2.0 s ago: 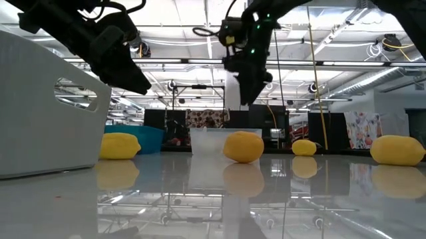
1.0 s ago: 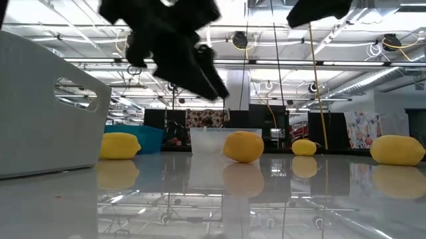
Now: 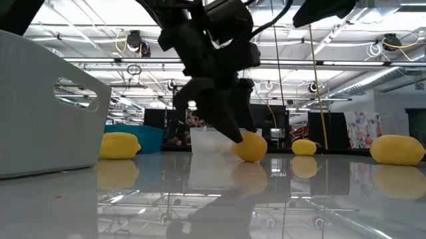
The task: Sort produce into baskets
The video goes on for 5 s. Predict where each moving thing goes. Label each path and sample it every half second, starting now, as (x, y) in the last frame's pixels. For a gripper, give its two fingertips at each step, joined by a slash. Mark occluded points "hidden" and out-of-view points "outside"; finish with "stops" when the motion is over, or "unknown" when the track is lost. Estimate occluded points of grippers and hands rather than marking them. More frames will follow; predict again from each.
orange-yellow citrus fruit: (249, 147) (204, 147) (214, 147) (214, 147) (214, 147) (214, 147) (214, 147) (215, 147) (216, 147) (214, 147) (209, 147)
robot's left gripper: (253, 133)/(239, 141) (254, 152)/(240, 163) (253, 130)/(244, 137) (229, 129)/(226, 132) (211, 92)/(223, 88) (193, 104)/(211, 100) (187, 108)/(210, 103) (204, 116)/(230, 108) (204, 143)/(232, 138) (204, 150)/(232, 146) (196, 153)/(226, 149)
robot's right gripper: (294, 23)/(294, 26) (293, 26)/(294, 29) (293, 26)/(294, 29) (296, 26)/(296, 30) (297, 26)/(297, 31) (297, 26)/(297, 31) (326, 31)/(324, 36) (370, 31)/(364, 35) (362, 30)/(356, 33) stops

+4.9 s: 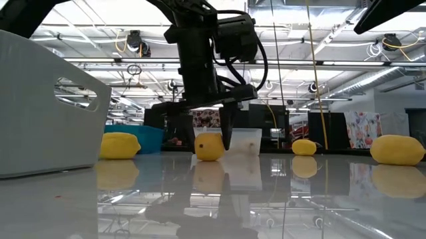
orange-yellow citrus fruit: (210, 147) (208, 147) (179, 114) (73, 4) (20, 12) (39, 62) hidden hidden hidden hidden hidden
robot's left gripper: (197, 152)/(227, 149) (199, 153)/(225, 150) (176, 122)/(194, 120) (78, 24)/(81, 7) (34, 36)/outside (55, 83)/(14, 75) (55, 84)/(14, 75) (49, 86)/outside (71, 53)/(31, 33) (110, 40)/(95, 29) (140, 61)/(142, 59)

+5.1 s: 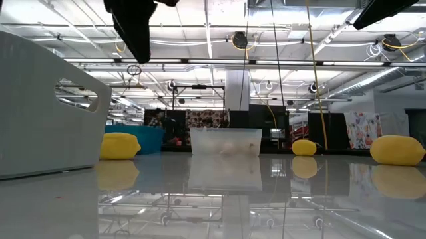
yellow lemon: (118, 146) (118, 146) (114, 145) (111, 145) (107, 145) (106, 139) (117, 106) hidden hidden hidden hidden
robot's left gripper: (143, 63)/(146, 62) (131, 105)/(136, 109) (122, 131)/(130, 135) (114, 146)/(123, 150) (98, 146)/(103, 150) (98, 146)/(100, 150) (111, 129)/(112, 128) (88, 57)/(89, 39) outside (32, 99)/outside (140, 78)/(125, 78)
robot's right gripper: (362, 23)/(356, 28) (362, 23)/(356, 28) (362, 23)/(356, 28) (362, 23)/(356, 28) (362, 23)/(356, 28) (362, 23)/(356, 28) (362, 23)/(356, 28) (362, 23)/(356, 28) (361, 23)/(356, 28) (353, 21)/(349, 25) (333, 49)/(336, 52)

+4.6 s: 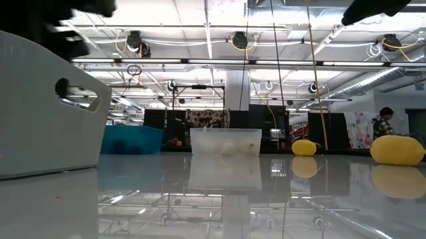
yellow lemon: (397, 150) (397, 150) (397, 150) (398, 150) (399, 150) (360, 121) (253, 55) (143, 0) (28, 37) hidden hidden
robot's left gripper: (61, 99)/(31, 83) (146, 69)/(132, 73) (158, 32)/(152, 26) (149, 30)/(146, 18) (149, 36)/(143, 24) (148, 58)/(142, 47) (143, 78)/(141, 72) stops
robot's right gripper: (345, 19)/(343, 24) (335, 62)/(340, 65) (348, 92)/(359, 93) (375, 142)/(395, 140) (386, 156)/(405, 153) (384, 145)/(393, 147) (256, 9)/(256, 35) outside (5, 2)/(38, 30) (16, 28)/(55, 55) (130, 6)/(146, 39)

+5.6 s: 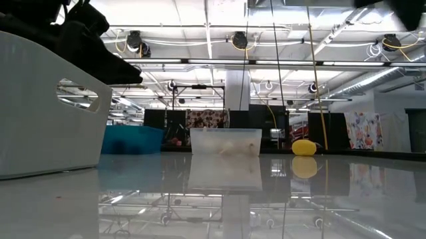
yellow lemon: hidden hidden hidden hidden hidden hidden (208, 2) (86, 7) (12, 5) hidden hidden
robot's right gripper: outside/(406, 31) outside outside outside outside outside outside/(194, 6) outside/(81, 7) outside outside/(69, 5) (199, 46)/(198, 50)

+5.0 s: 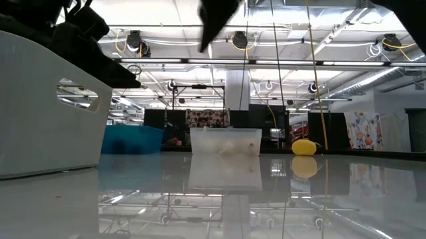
yellow lemon: (304, 147) (304, 147) (304, 147) (304, 147) (304, 147) (303, 147) (288, 136) (248, 97) (218, 64) hidden hidden
robot's left gripper: (141, 84)/(135, 77) (140, 85)/(135, 78) (129, 108)/(125, 101) (126, 113)/(121, 107) (126, 112)/(122, 107) (126, 112)/(122, 107) (126, 112)/(122, 107) (126, 112)/(122, 107) (127, 112)/(122, 106) (130, 106)/(126, 99) (130, 107)/(126, 100)
robot's right gripper: (199, 46)/(198, 50) (245, 85)/(249, 82) (267, 105)/(278, 100) (302, 133)/(313, 129) (302, 146)/(312, 144) (302, 156)/(312, 154) (298, 147)/(303, 147) (266, 117)/(270, 121) (181, 18)/(182, 39) outside outside

